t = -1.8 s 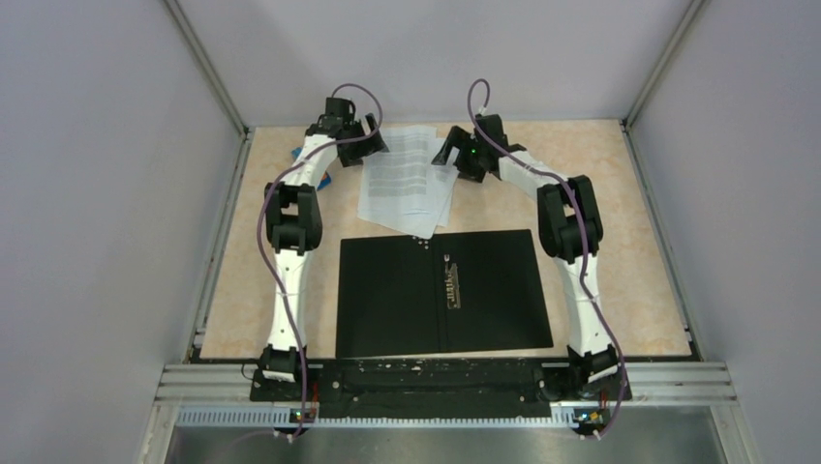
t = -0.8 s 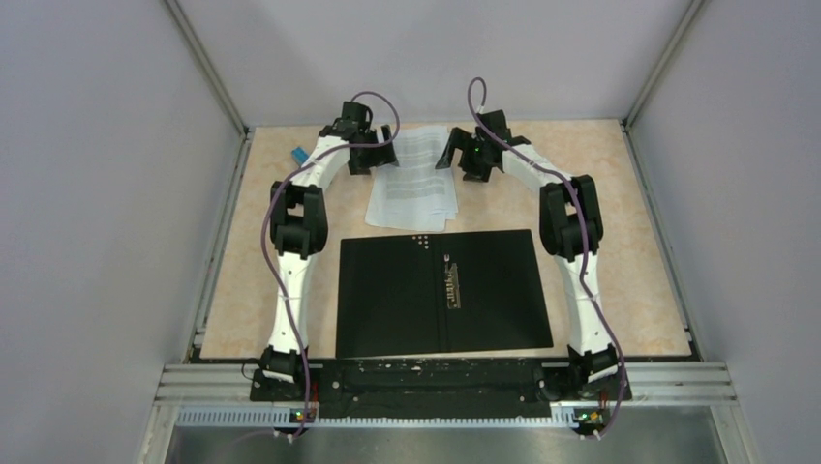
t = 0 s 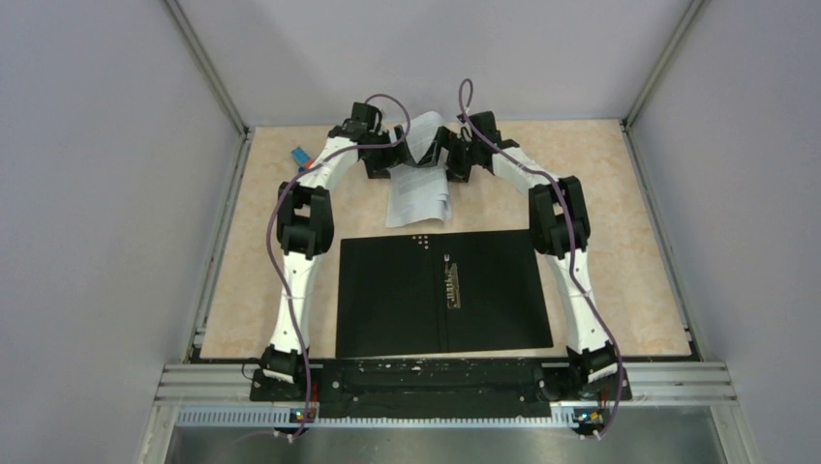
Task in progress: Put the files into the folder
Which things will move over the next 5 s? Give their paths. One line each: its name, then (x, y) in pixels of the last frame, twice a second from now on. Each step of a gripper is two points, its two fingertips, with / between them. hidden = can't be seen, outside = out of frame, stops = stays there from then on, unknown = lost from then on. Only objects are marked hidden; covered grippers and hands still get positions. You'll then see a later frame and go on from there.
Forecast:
stack of printed white papers: (419, 170) (421, 166) (422, 161) (419, 117) (408, 109) (408, 113) (415, 121) (422, 128) (427, 138) stops
robot's left gripper: (391, 177)/(416, 167) (397, 178)/(416, 165) (389, 178)/(407, 163) (376, 143)/(392, 130) (385, 120)/(387, 112) (395, 123)/(394, 118) (405, 128)/(405, 128) (411, 140)/(411, 140) (404, 171)/(404, 171) (404, 162)/(404, 162) (400, 162)/(400, 162)
robot's right gripper: (416, 168)/(437, 180) (413, 164)/(421, 172) (419, 164)/(420, 164) (422, 121)/(422, 122) (415, 114)/(415, 114) (418, 120)/(418, 121) (423, 130)/(423, 130) (440, 141)/(452, 137) (480, 157)/(485, 125) (480, 173)/(475, 134) (476, 160)/(476, 122)

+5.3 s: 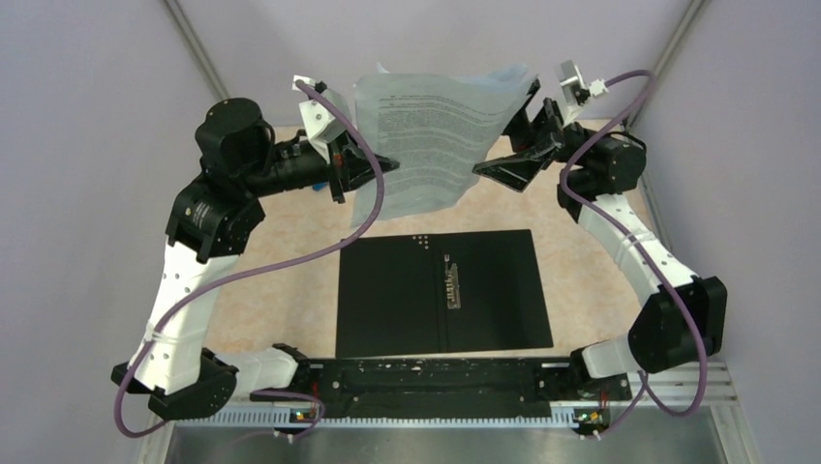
stack of printed white papers: (427, 142) (433, 137) (435, 131) (440, 144) (447, 154) (446, 157) (445, 159) (441, 164) (441, 167) (442, 169) (448, 174)
robot's left gripper: (398, 160)/(398, 160) (395, 136)/(395, 136) (403, 141)/(403, 141) (420, 172)/(420, 172) (432, 165)/(432, 165) (424, 155)/(425, 155) (418, 152)/(428, 160) (409, 153)/(424, 164) (414, 155)/(428, 167) (413, 160)/(426, 171) (427, 163)/(439, 172)
robot's right gripper: (472, 166)/(465, 125) (467, 178)/(455, 138) (453, 149)/(453, 133) (462, 155)/(462, 155) (462, 155)/(462, 155) (465, 144)/(467, 142) (457, 148)/(463, 142) (451, 154)/(457, 146) (451, 155)/(458, 147) (453, 160)/(458, 154) (465, 155)/(469, 151)

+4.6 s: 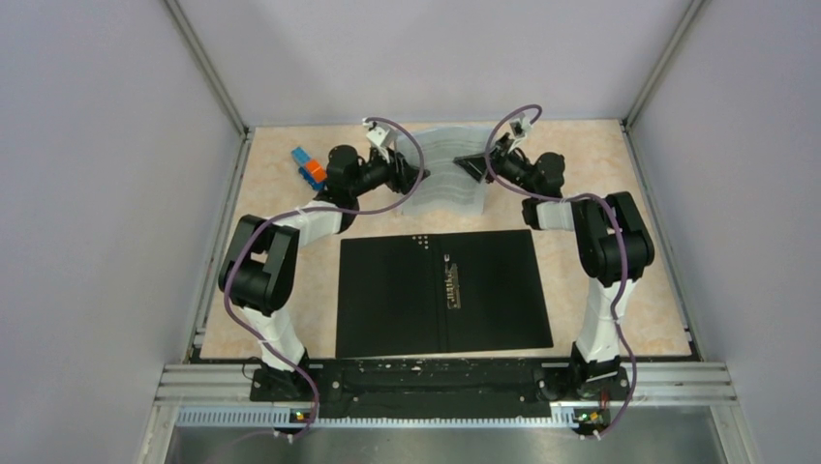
stack of printed white papers: (444, 169) (449, 176) (454, 182) (455, 170) (455, 154) (455, 161) stops
robot's left gripper: (417, 161)/(430, 171) (426, 162)/(437, 172) (423, 177)/(434, 186) (433, 183)/(433, 184) (432, 150)/(432, 150) (432, 163)/(435, 166) (423, 164)/(433, 174) (420, 162)/(431, 172) (427, 154)/(437, 164) (435, 149)/(444, 159) (441, 147)/(450, 156)
robot's right gripper: (456, 158)/(460, 153) (464, 159)/(469, 154) (466, 170)/(470, 164) (467, 170)/(470, 167) (468, 142)/(474, 136) (463, 157)/(472, 148) stops

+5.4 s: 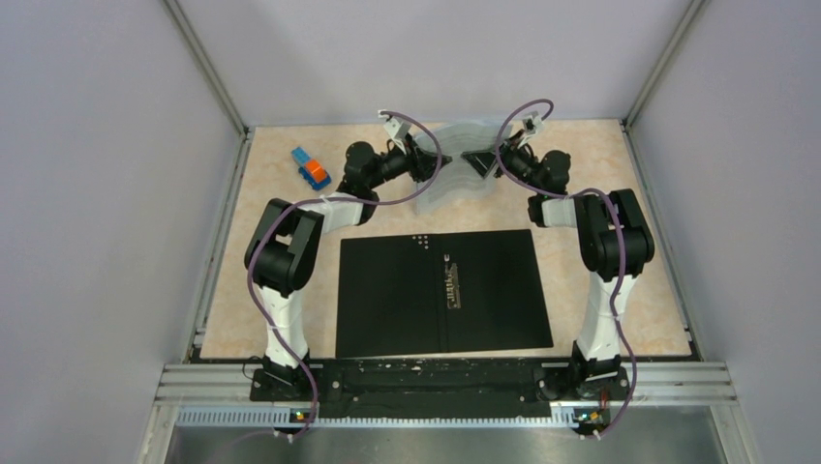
stack of printed white papers: (458, 160) (458, 163) (461, 163) (462, 166) (455, 168) (436, 153) (439, 171) (443, 182) (446, 179) (448, 178) (457, 211)
robot's left gripper: (445, 149)/(451, 157) (443, 153)/(451, 162) (445, 156)/(451, 163) (448, 155)/(450, 158) (444, 153)/(444, 153) (415, 149)/(415, 149) (418, 164)/(418, 164) (420, 173)/(420, 173) (427, 169)/(427, 169) (429, 157)/(430, 161) (431, 199)/(436, 201)
robot's right gripper: (462, 153)/(474, 146) (464, 156)/(476, 148) (468, 157)/(482, 149) (468, 156)/(482, 148) (471, 148)/(484, 135) (489, 163)/(492, 125) (470, 206)/(469, 157) (467, 200)/(464, 166) (471, 198)/(469, 187) (464, 165)/(464, 165) (470, 213)/(470, 213)

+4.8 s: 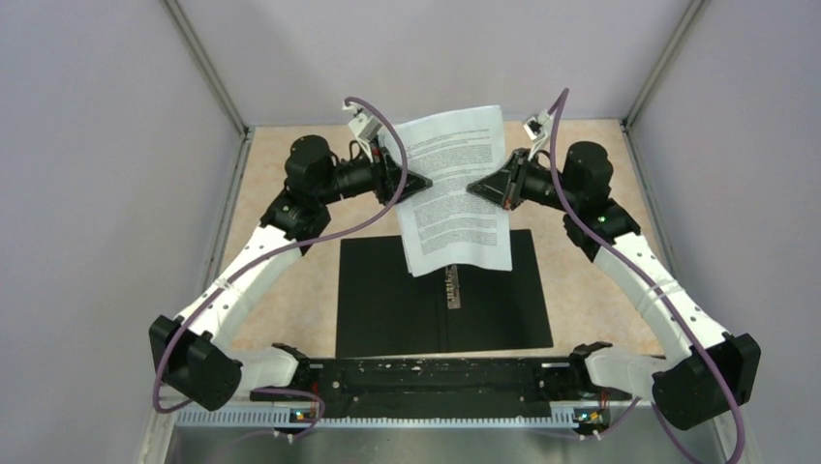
stack of printed white papers: (452, 190) (468, 253) (492, 270) (498, 255) (532, 213) (511, 193) (480, 196) (474, 221) (501, 272) (503, 272) (497, 268)
robot's left gripper: (426, 174)/(432, 181) (449, 228)/(451, 228) (441, 244)/(458, 246) (434, 255)/(447, 257) (445, 267)/(454, 268) (445, 262)/(451, 263) (420, 255)/(425, 256) (401, 255)/(406, 255) (425, 260)/(434, 260) (452, 268)/(463, 270) (451, 266)/(456, 267)
robot's right gripper: (467, 187)/(468, 187) (479, 243)/(479, 243) (508, 264)/(509, 265) (519, 256)/(520, 256) (534, 203)/(534, 203) (514, 188)/(514, 188) (486, 189)/(486, 189) (496, 235)/(496, 235) (527, 270)/(527, 270) (525, 264)/(525, 264) (519, 260)/(519, 260)

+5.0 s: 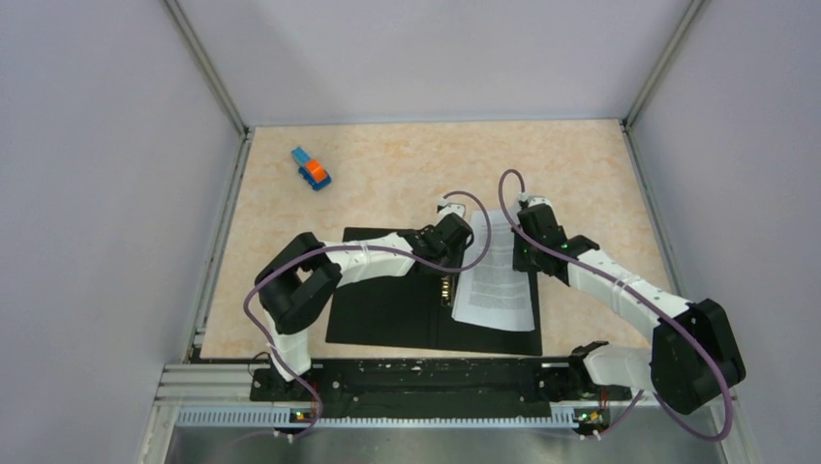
stack of printed white papers: (496, 268) (484, 259) (486, 238) (448, 231) (453, 266) (468, 282) stops
open black folder: (437, 291) (417, 288) stops
robot's left gripper: (448, 266)/(453, 266) (428, 263)/(434, 264) (421, 251)/(440, 253) (372, 263)/(393, 259) (360, 282)/(383, 275) stops
robot's right gripper: (516, 261)/(516, 261) (499, 247)/(500, 247) (497, 230)/(497, 230) (452, 230)/(452, 230) (466, 256)/(466, 256) (492, 280)/(492, 280) (493, 279)/(494, 279) (494, 280)/(494, 280) (489, 277)/(489, 277) stops

